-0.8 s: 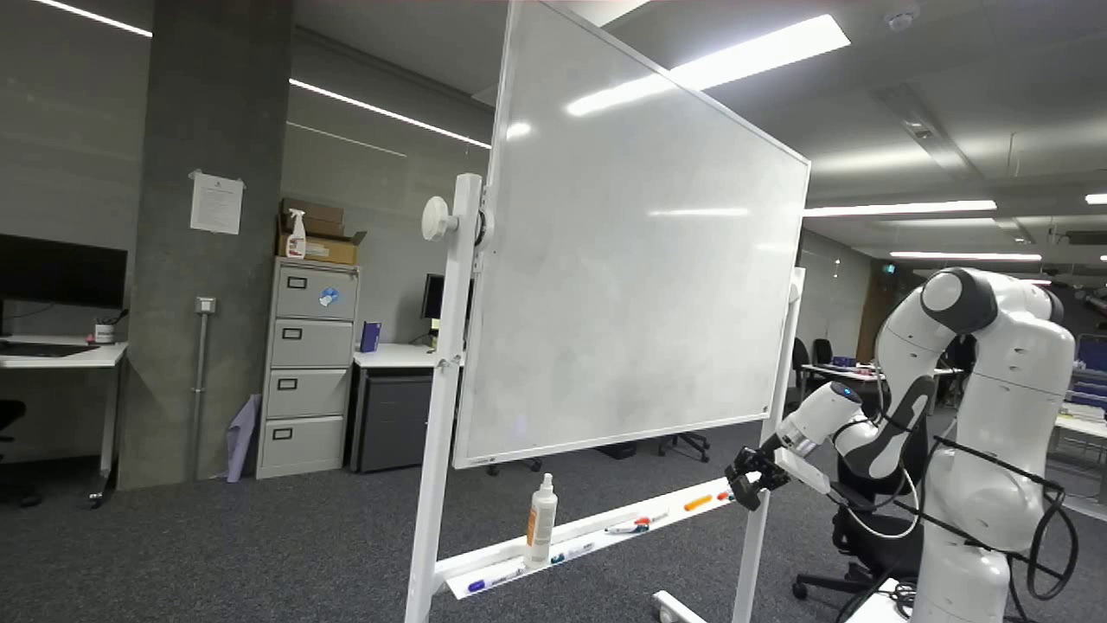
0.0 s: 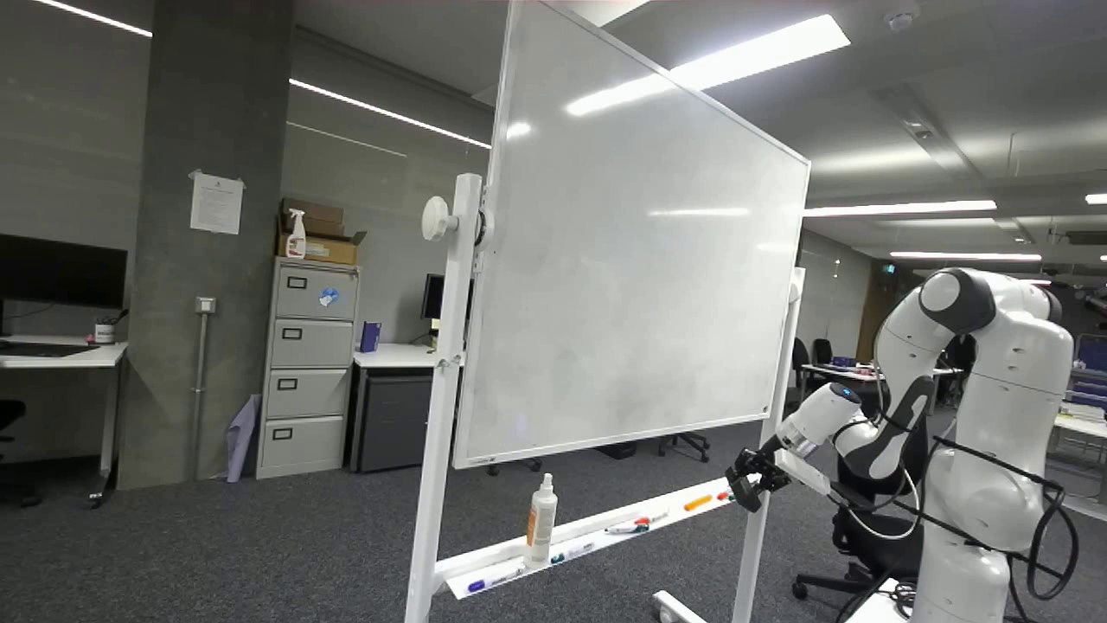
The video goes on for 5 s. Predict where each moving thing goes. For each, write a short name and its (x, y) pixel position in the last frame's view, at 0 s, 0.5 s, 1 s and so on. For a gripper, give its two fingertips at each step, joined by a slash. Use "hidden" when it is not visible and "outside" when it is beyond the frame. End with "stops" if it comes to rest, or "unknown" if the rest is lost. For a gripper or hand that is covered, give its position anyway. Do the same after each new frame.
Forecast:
black whiteboard eraser: (744, 491) (744, 491) (744, 491) (743, 491) (741, 491) (733, 487) (721, 484) (710, 483) (707, 483) (701, 486) (699, 491)
gripper: (747, 494)/(731, 484) (747, 494)/(731, 484) (748, 493)/(731, 484) (746, 491)/(730, 483) (746, 492)/(730, 484) (742, 490)/(725, 481) (722, 482)/(706, 472) (715, 491)/(700, 478) (712, 490)/(698, 475) (706, 497)/(693, 483) (705, 500)/(691, 486)

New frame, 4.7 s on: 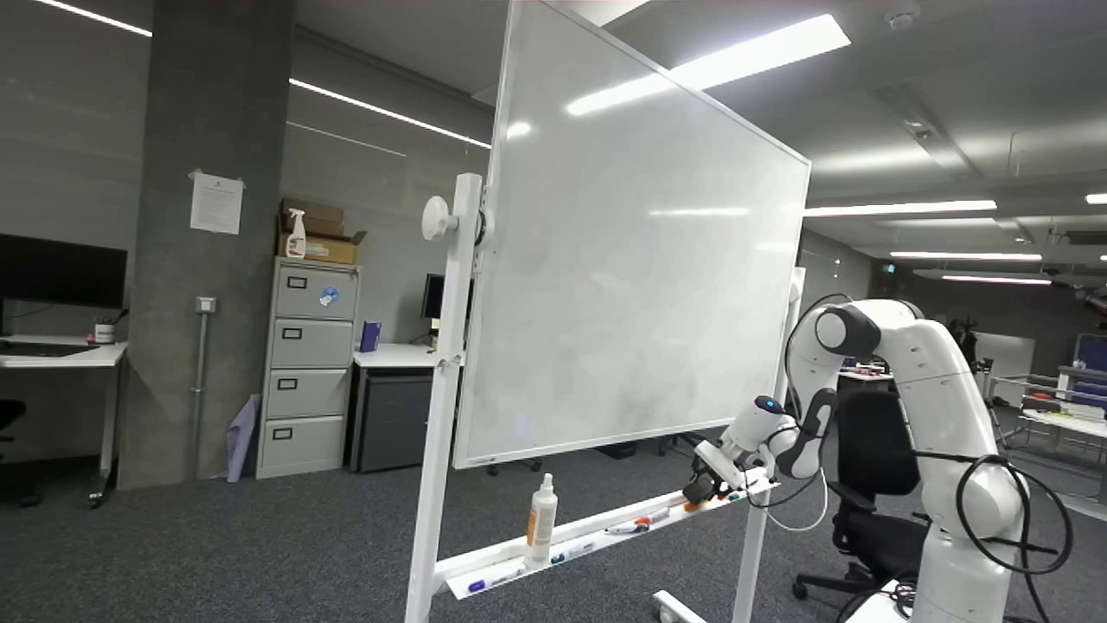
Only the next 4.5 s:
gripper: (705, 498)/(691, 484) (705, 503)/(691, 489) (704, 502)/(690, 488) (708, 504)/(687, 481) (717, 499)/(692, 476) (772, 543)/(738, 527) (783, 528)/(752, 522) (763, 482)/(734, 474) (755, 459)/(729, 449) (755, 460)/(729, 449)

